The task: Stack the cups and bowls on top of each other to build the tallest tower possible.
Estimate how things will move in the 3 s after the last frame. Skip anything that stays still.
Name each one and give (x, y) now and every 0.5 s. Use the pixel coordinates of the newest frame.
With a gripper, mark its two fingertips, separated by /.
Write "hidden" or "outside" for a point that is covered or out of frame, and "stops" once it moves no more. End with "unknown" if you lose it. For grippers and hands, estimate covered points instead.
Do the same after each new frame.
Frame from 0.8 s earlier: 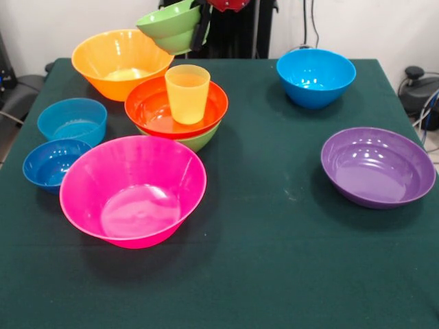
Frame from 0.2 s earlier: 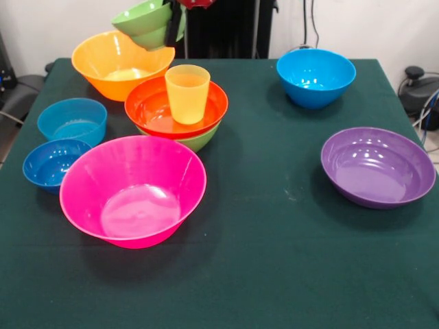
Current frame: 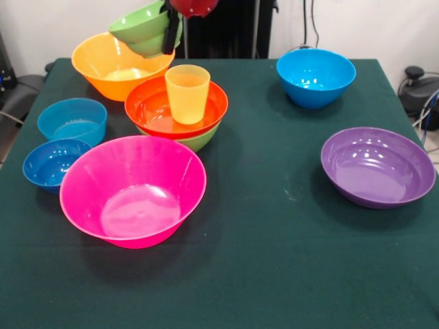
small light green bowl: (147, 29) (159, 43) (174, 55) (185, 66) (185, 62) (202, 36) (206, 19)
gripper: (163, 50)/(163, 50) (179, 66)/(179, 66) (197, 81)/(197, 81) (208, 94)/(208, 94) (207, 90)/(207, 90) (220, 68)/(220, 68) (223, 47)/(223, 47)

